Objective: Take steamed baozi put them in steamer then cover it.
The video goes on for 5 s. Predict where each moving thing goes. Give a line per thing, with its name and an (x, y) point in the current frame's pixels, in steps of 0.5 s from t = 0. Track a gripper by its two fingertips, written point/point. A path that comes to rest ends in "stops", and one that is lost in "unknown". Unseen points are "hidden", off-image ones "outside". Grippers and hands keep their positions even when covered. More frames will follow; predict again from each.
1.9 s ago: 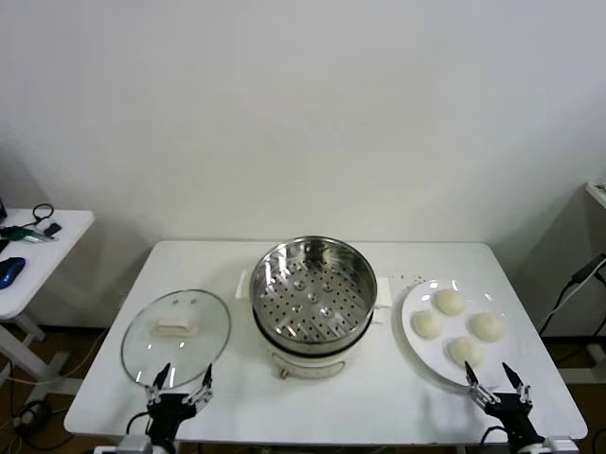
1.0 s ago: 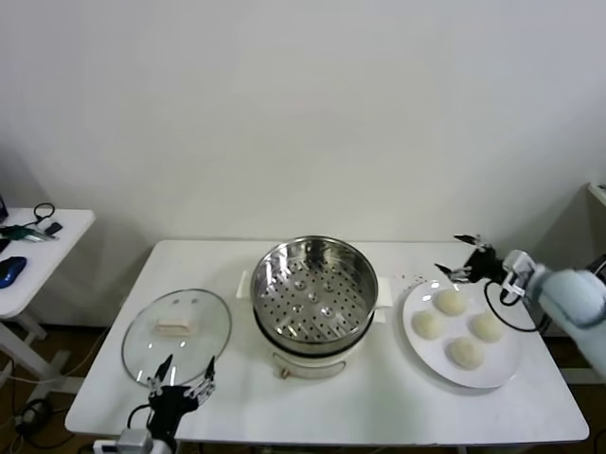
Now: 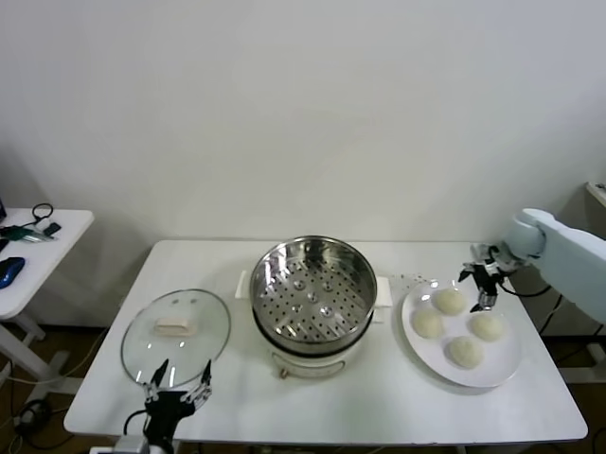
white baozi: (450, 302) (450, 302) (441, 284) (402, 231) (353, 252) (321, 265) (317, 267) stops
white baozi: (427, 323) (427, 323) (427, 323) (427, 323) (427, 323) (427, 323) (427, 323) (427, 323) (427, 323) (427, 323) (425, 303)
robot's right gripper: (457, 286)/(467, 317) (451, 291)/(457, 317) (442, 265)/(449, 288) (355, 217)/(380, 236) (318, 258)/(346, 265) (303, 267)/(329, 272) (311, 242)/(345, 256) (412, 244)/(434, 276) (432, 300)/(442, 333) (432, 308)/(438, 340) (430, 312)/(433, 336)

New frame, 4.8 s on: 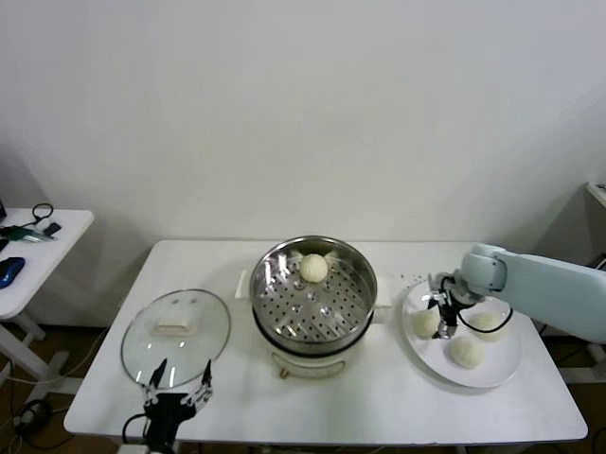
white baozi: (427, 323) (423, 280) (389, 253) (308, 264) (284, 293) stops
white baozi: (465, 352) (465, 352) (465, 352) (465, 352) (465, 352) (465, 352) (465, 352) (465, 352) (467, 352) (466, 350) (433, 335)
robot's right gripper: (431, 314)/(434, 341) (434, 285)/(437, 310) (369, 225)/(373, 252) (298, 267)/(304, 295) (283, 279)/(289, 308) (303, 261)/(313, 296) (425, 261)/(438, 296) (460, 320)/(472, 356) (471, 340)/(480, 376) (467, 337)/(474, 371) (460, 330)/(467, 358)

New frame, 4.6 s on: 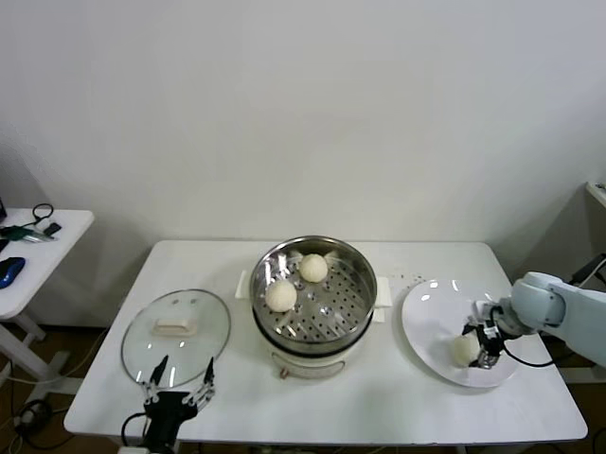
white baozi: (466, 349) (421, 330) (376, 311) (331, 291) (322, 306) (312, 320) stops
white baozi: hidden hidden hidden (487, 326) (487, 326) (487, 326) (487, 326) (487, 326) (487, 326) (485, 326) (482, 314)
robot's right gripper: (465, 338)/(471, 368) (451, 315)/(460, 343) (362, 245)/(388, 267) (315, 295)/(347, 303) (299, 320)/(329, 324) (297, 311)/(336, 318) (387, 249)/(420, 275) (474, 284)/(491, 318) (485, 306)/(498, 338) (485, 313)/(496, 344) (482, 305)/(491, 331)

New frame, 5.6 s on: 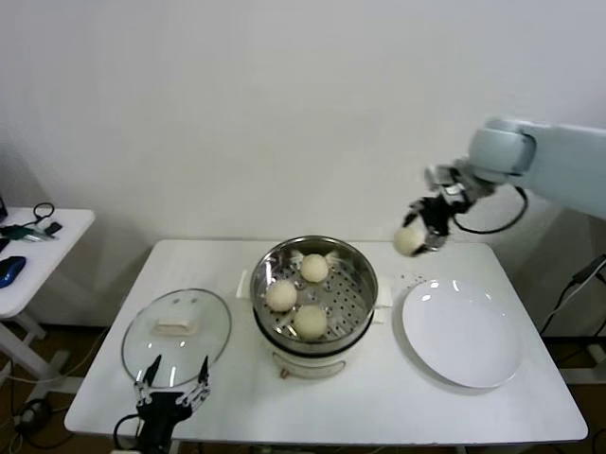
white baozi: (410, 240) (348, 266) (346, 275) (343, 284) (341, 293) stops
robot's left gripper: (160, 355)/(205, 356) (158, 357)/(203, 357) (158, 356)/(204, 356) (156, 355)/(202, 355) (155, 352)/(201, 352) (156, 340)/(201, 342) (149, 332)/(195, 336) (141, 329)/(189, 333) (129, 322)/(172, 334) (155, 323)/(172, 339) (168, 318)/(176, 334)
robot's right gripper: (397, 229)/(407, 258) (346, 258)/(355, 287) (341, 278)/(350, 306) (332, 270)/(343, 304) (352, 210)/(348, 245) (424, 180)/(399, 208) (465, 238)/(430, 251) (512, 324)/(472, 325) (509, 351)/(470, 349) (502, 355)/(462, 353) (507, 364)/(466, 361)

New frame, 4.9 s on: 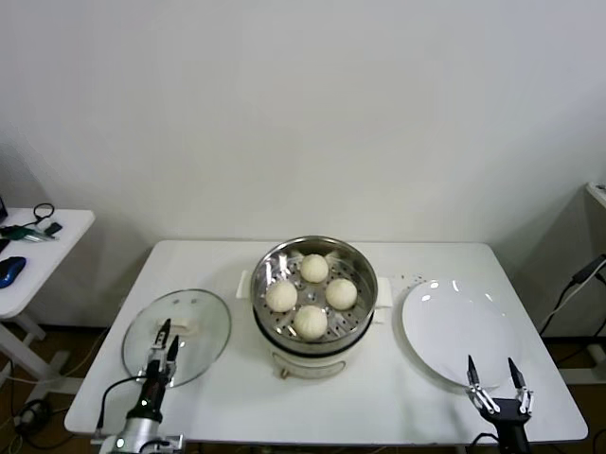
glass lid with white handle: (175, 339) (175, 339) (175, 339) (171, 337) (175, 330) (206, 304) (237, 277) (277, 268) (306, 281) (313, 287) (315, 289)
robot's left gripper: (167, 319)/(176, 335) (165, 311)/(172, 327) (162, 306)/(169, 321) (166, 312)/(168, 316) (155, 305)/(156, 307) (125, 244)/(127, 246) (189, 225)/(191, 227) (266, 237)/(267, 240) (302, 246)/(303, 249) (310, 255)/(310, 257) (310, 257)/(310, 259)

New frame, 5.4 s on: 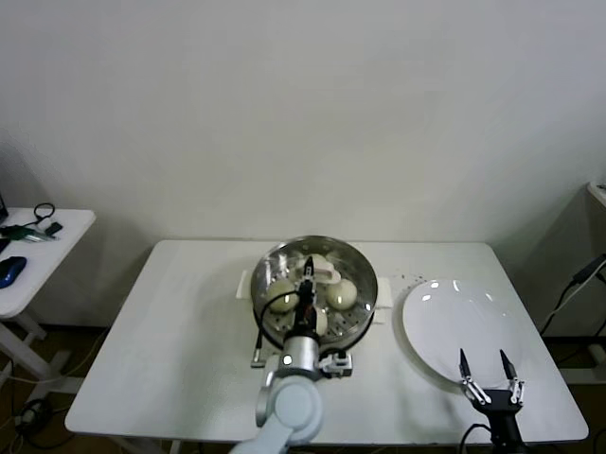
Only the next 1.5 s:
robot's left gripper: (310, 258)/(310, 260) (310, 249)/(313, 265) (296, 245)/(308, 272) (219, 233)/(254, 256)

